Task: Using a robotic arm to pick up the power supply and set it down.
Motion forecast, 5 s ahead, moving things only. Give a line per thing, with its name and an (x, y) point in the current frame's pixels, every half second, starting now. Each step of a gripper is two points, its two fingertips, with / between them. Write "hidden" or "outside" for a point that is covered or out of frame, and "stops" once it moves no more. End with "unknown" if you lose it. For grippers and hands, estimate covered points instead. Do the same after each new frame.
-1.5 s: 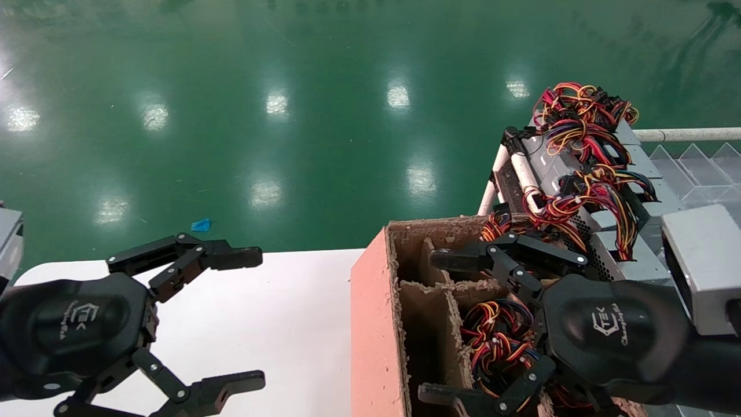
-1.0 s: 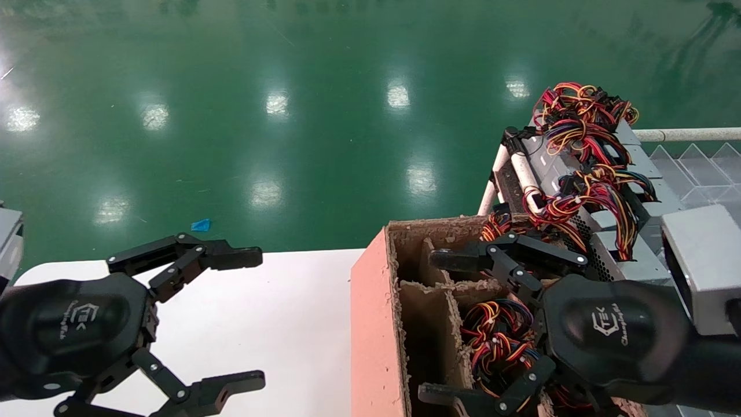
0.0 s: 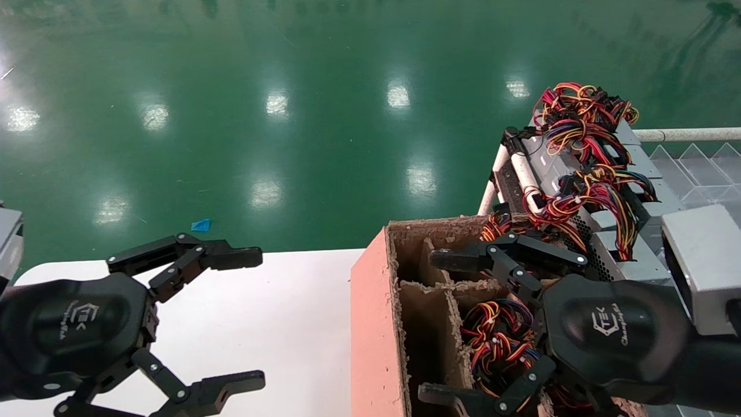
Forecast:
grey power supply with cables: (504, 385) (504, 385) (504, 385) (504, 387) (504, 390) (504, 394) (505, 376) (540, 330) (599, 214) (718, 214) (722, 169)
robot's left gripper: (261, 380)/(260, 258) (266, 372)/(264, 262) (278, 347)/(276, 277) (284, 321)/(283, 298) (285, 312)/(284, 306) stops
robot's right gripper: (445, 390)/(448, 283) (498, 382)/(502, 301) (525, 400)/(531, 333) (523, 415)/(529, 355) (521, 407)/(525, 368) (517, 394)/(518, 379) (531, 343)/(531, 336) (597, 237)/(598, 228) outside outside outside

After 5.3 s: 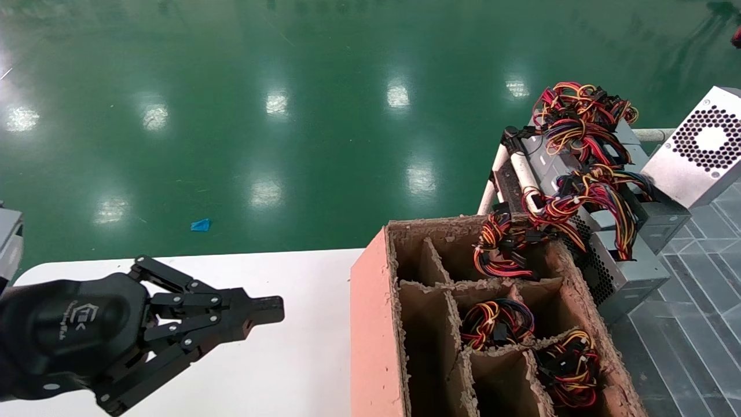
grey power supply with cables: (702, 148) (714, 139) (705, 152) (691, 150) (670, 133) (658, 138) (655, 136) (656, 137) stops
robot's right gripper: outside outside outside outside (700, 43)/(705, 42) (681, 64)/(685, 63) (661, 58)/(665, 57) (650, 63)/(654, 63) (655, 68)/(660, 68) (663, 45)/(680, 43) (652, 11)/(693, 3)

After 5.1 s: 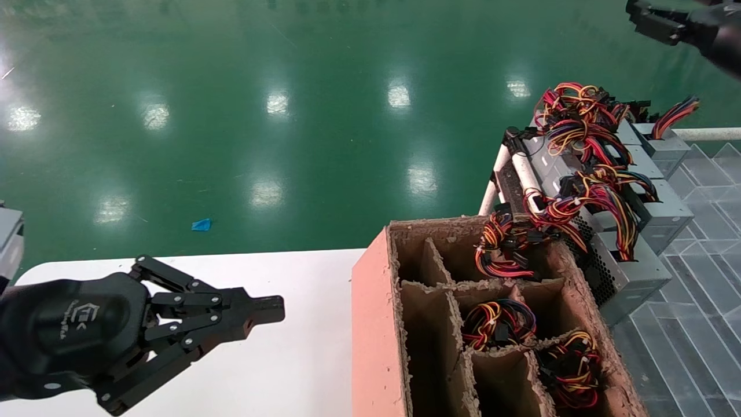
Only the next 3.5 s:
robot's left gripper: (285, 312)/(284, 306) (285, 312)/(284, 306) (285, 315)/(284, 303) (282, 336)/(280, 286) (271, 364)/(269, 266) (262, 378)/(261, 258) stops
robot's right gripper: (649, 7)/outside (618, 5)/outside (556, 53)/(602, 19) (482, 180)/(509, 123) (442, 399)/(444, 288) outside/(442, 301) (443, 398)/(445, 288) (443, 393)/(446, 285)

